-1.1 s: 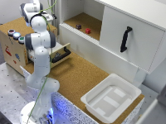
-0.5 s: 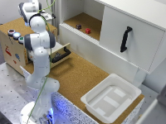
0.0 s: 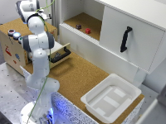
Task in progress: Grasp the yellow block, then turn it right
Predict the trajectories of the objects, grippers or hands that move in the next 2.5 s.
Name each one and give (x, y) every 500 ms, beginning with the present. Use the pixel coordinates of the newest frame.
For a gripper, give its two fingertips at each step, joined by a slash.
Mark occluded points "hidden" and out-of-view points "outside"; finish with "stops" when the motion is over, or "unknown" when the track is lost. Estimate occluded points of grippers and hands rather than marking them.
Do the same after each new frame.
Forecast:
gripper: (38, 26)/(35, 26) (38, 27)/(35, 27) (40, 28)/(37, 27) (43, 29)/(41, 27) (42, 27)/(39, 25) (40, 23)/(33, 20)

